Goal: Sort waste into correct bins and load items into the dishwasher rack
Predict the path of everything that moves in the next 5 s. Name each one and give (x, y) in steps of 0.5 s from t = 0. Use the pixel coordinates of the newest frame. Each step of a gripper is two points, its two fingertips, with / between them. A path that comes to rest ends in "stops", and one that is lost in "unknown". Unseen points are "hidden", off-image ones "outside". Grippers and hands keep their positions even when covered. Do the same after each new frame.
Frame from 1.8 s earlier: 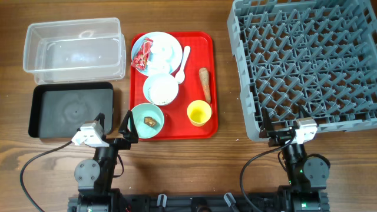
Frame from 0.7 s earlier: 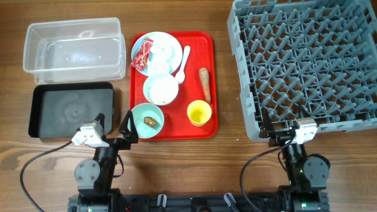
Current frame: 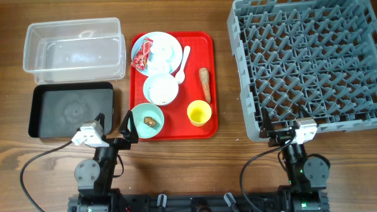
red candy wrapper: (142, 54) (142, 54) (142, 54) (142, 54) (141, 53) (137, 44) (133, 34) (119, 30) (74, 48) (66, 58) (65, 59)
crumpled white napkin: (160, 57) (160, 57) (160, 57) (160, 57) (159, 55) (152, 45) (146, 36) (130, 30) (87, 44) (82, 57) (85, 56)
robot's left gripper: (103, 114)/(129, 111) (105, 108)/(132, 108) (99, 56)/(131, 50) (143, 28)/(172, 26) (144, 48)/(170, 46) (154, 56)/(162, 56) (161, 54)/(161, 54) (118, 10)/(118, 10) (78, 39)/(83, 36) (70, 46)/(93, 30) (68, 26)/(97, 20)
robot's right gripper: (266, 109)/(298, 105) (269, 105)/(304, 100) (275, 83)/(311, 78) (261, 79)/(291, 77) (254, 83)/(280, 85) (252, 84)/(278, 87) (252, 84)/(278, 87) (252, 85)/(278, 88) stops

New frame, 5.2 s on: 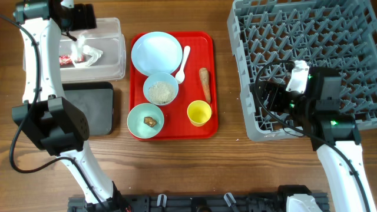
mint green bowl: (145, 121) (145, 121) (145, 121) (145, 121) (145, 121) (145, 121) (136, 118) (127, 115) (98, 107) (76, 96) (69, 85)
brown food scrap: (150, 122) (150, 122) (150, 122) (150, 122) (150, 122) hidden hidden hidden (101, 116) hidden (76, 109)
robot's left gripper: (67, 23)/(93, 19) (89, 33)/(113, 22) (102, 62)/(128, 55) (133, 89)/(158, 86) (156, 113)/(169, 113) (161, 125)/(169, 126) (161, 127)/(161, 127) (149, 111)/(149, 111) (105, 98)/(105, 98) (67, 87)/(67, 87) (57, 81)/(57, 81)

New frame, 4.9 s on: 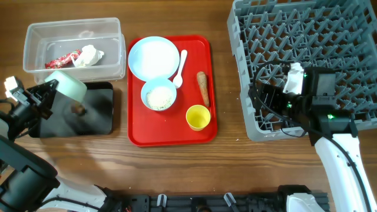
mint green bowl: (67, 85) (83, 90) (126, 115) (145, 126) stops
brown food scrap: (78, 109) (70, 109) hidden (70, 109) stops
robot's left gripper: (57, 81)/(57, 81) (76, 75)/(76, 75) (137, 112)/(137, 112) (161, 127)/(161, 127) (157, 125)/(170, 127) (165, 97)/(181, 103) (170, 101)/(179, 105) (169, 98)/(178, 101) (172, 97)/(177, 99) stops

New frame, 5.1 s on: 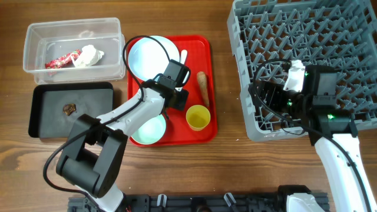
light blue bowl: (158, 94) (158, 88) (125, 93) (92, 99) (95, 92) (87, 88) (79, 89) (78, 89) (85, 87) (117, 80) (153, 89)
white rice: hidden hidden hidden (87, 105) (88, 105) (84, 112) stops
robot's left gripper: (176, 97)/(177, 97) (175, 92)/(176, 92) (141, 77)/(141, 77) (101, 87)/(101, 87) (95, 82)/(95, 82) (83, 78)/(83, 78) (70, 78)/(70, 78) (68, 79)/(68, 79) (69, 79)/(69, 79) (126, 71)/(126, 71) (177, 88)/(177, 88)

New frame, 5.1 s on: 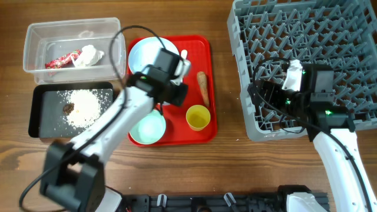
carrot: (203, 89) (203, 89) (203, 89) (203, 89) (203, 89) (199, 87) (179, 78) (158, 69) (124, 77) (70, 110) (67, 117)
robot's left gripper: (179, 92)/(179, 92) (172, 98)/(177, 100) (173, 78)/(192, 85) (187, 72)/(205, 75) (194, 82)/(210, 82) (196, 84)/(209, 84) (202, 83)/(203, 83) (195, 70)/(197, 70) (93, 66)/(95, 65) (62, 111)/(63, 109) (59, 122)/(62, 114)

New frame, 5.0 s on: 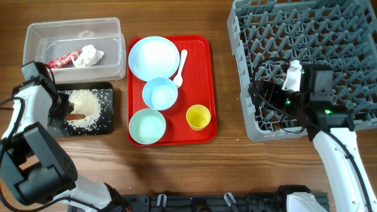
yellow cup: (198, 117) (198, 117) (198, 117) (198, 117) (198, 117) (198, 117) (196, 95) (195, 74) (193, 76) stops
robot's left gripper: (59, 122)/(62, 114) (61, 119)/(66, 108) (141, 79)/(160, 76) (181, 97)/(199, 102) (181, 105)/(196, 111) (188, 112)/(195, 114) (190, 107)/(190, 107) (183, 74)/(183, 74) stops
robot's right gripper: (250, 89)/(275, 95) (250, 89)/(275, 95) (250, 88)/(275, 94) (250, 88)/(275, 94) (250, 89)/(275, 95) (250, 90)/(275, 96) (243, 83)/(265, 87) (228, 70)/(241, 57) (203, 87)/(206, 66) (198, 90)/(200, 71) (194, 91)/(196, 72)

